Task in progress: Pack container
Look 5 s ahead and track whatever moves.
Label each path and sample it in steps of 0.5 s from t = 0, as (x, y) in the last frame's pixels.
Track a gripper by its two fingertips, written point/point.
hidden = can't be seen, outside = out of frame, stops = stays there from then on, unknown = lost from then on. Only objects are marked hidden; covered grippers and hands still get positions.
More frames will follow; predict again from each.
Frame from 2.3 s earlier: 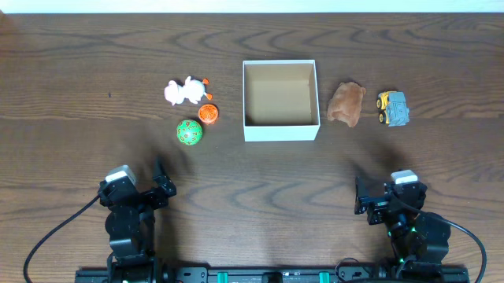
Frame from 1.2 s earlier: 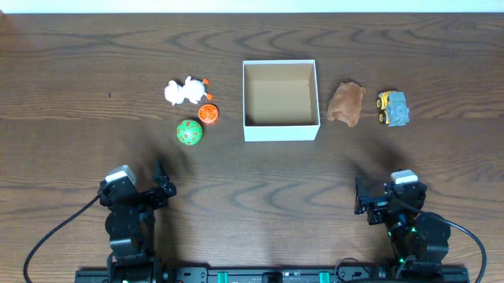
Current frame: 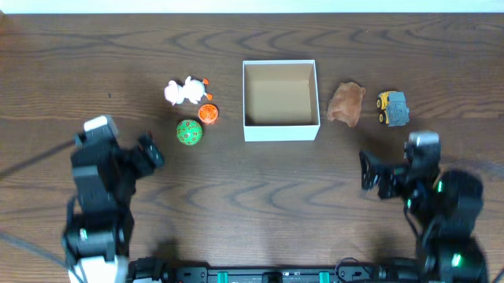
brown plush animal: (346, 104) (346, 104) (346, 104) (346, 105) (347, 104) (340, 83) (281, 61) (275, 75) (269, 89) (264, 93) (262, 93)
robot's left gripper: (108, 149)/(148, 134) (116, 126)/(154, 111) (118, 129)/(156, 114) stops
robot's right gripper: (362, 152)/(402, 147) (363, 96)/(401, 97) (328, 83)/(365, 82) (338, 92)/(372, 96) (343, 105)/(351, 106) (334, 74)/(342, 74) (273, 64)/(283, 63) (258, 87)/(266, 88) (248, 85)/(272, 86) (248, 71)/(282, 71) (376, 54)/(419, 68)

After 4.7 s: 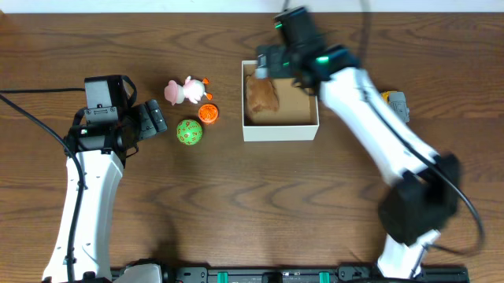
yellow and grey toy truck: (393, 108) (393, 108) (393, 108) (393, 108) (393, 109) (393, 109) (393, 109) (389, 100) (367, 61) (283, 60) (287, 77)
robot's right gripper: (266, 57)/(304, 57) (404, 73)/(440, 90) (391, 90)/(424, 107) (386, 98)/(417, 103) (387, 105)/(407, 108) (385, 107)/(408, 111) (387, 107)/(407, 110) (387, 110)/(405, 113) (357, 66)/(377, 62) (285, 80)/(298, 64) (292, 92)/(298, 75)

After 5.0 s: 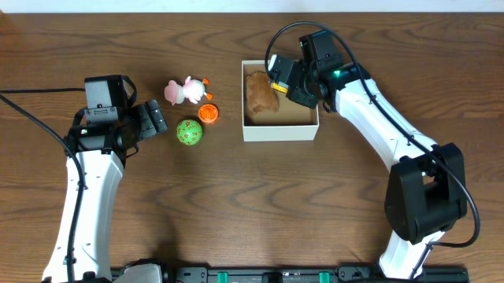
yellow and grey toy truck: (287, 77) (288, 81) (289, 84) stops
pink and white toy duck: (187, 91) (187, 91) (187, 91) (187, 91) (187, 91) (187, 91) (187, 91) (187, 91) (204, 91) (234, 92) (264, 92)
robot's left gripper: (118, 129)/(156, 115) (118, 129)/(156, 115) (118, 129)/(156, 115) (118, 129)/(156, 115) (127, 127)/(164, 113) (142, 87)/(177, 78) (157, 97)/(182, 87) (169, 96)/(181, 92) (161, 76)/(172, 73) (216, 72)/(221, 73) (253, 88)/(257, 88)
robot's right gripper: (292, 92)/(298, 75) (292, 94)/(295, 77) (288, 84)/(297, 53) (321, 72)/(355, 48) (398, 85)/(432, 101) (397, 85)/(430, 103) (396, 90)/(429, 108) (395, 94)/(428, 113) stops

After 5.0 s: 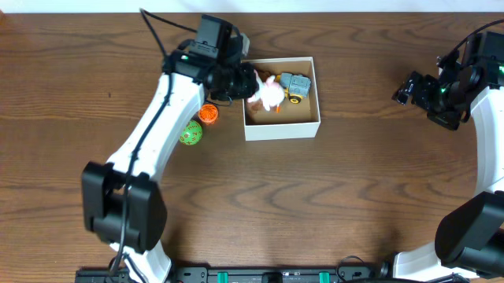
pink and white toy duck: (264, 92) (263, 105) (261, 116) stops
green patterned ball: (189, 132) (189, 132) (189, 132) (189, 132) (189, 132) (190, 132) (194, 131) (194, 128) (192, 128) (220, 124) (270, 115)
robot's left gripper: (253, 88)/(257, 88) (260, 110)/(265, 109) (248, 114)/(267, 110) (255, 112)/(273, 108) (191, 105)/(218, 100) (170, 131)/(195, 126) (179, 136)/(203, 132) (181, 129)/(204, 125) (184, 131)/(200, 129) (187, 98)/(202, 96) (284, 79)/(297, 84)

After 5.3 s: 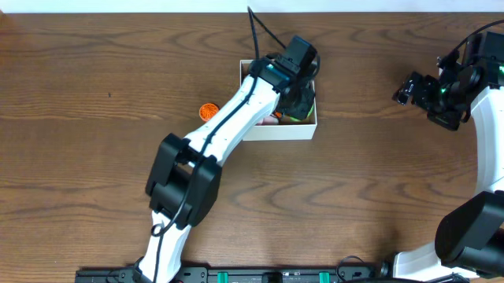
round orange toy: (209, 112) (209, 112) (209, 112) (209, 112) (207, 113) (206, 114) hidden hidden hidden hidden (282, 106)
robot's left gripper: (294, 106)/(305, 110) (285, 103)/(312, 113) (232, 91)/(264, 98) (182, 103)/(210, 101) (189, 114)/(216, 112) (194, 117)/(219, 116) (198, 116)/(214, 115) (194, 106)/(211, 105) (249, 63)/(268, 67) (272, 99)/(288, 104) (262, 91)/(297, 102)

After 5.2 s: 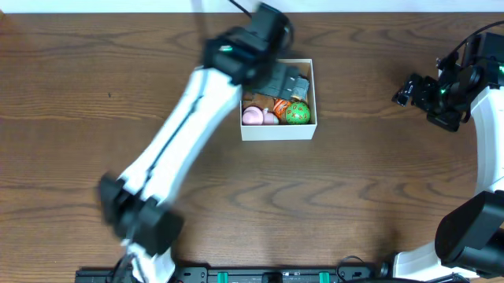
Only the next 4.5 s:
robot's left gripper: (247, 74)/(286, 85) (98, 93)/(157, 85) (37, 142)/(103, 124) (37, 142)/(104, 124) (37, 142)/(103, 124) (37, 142)/(103, 124) (37, 142)/(104, 124) (37, 142)/(104, 124) (37, 142)/(103, 124) (39, 150)/(105, 132)
robot's right gripper: (394, 98)/(427, 117) (372, 77)/(411, 70) (397, 120)/(455, 100) (399, 134)/(458, 114) (400, 136)/(460, 118) (368, 162)/(413, 149) (354, 180)/(394, 169) stops

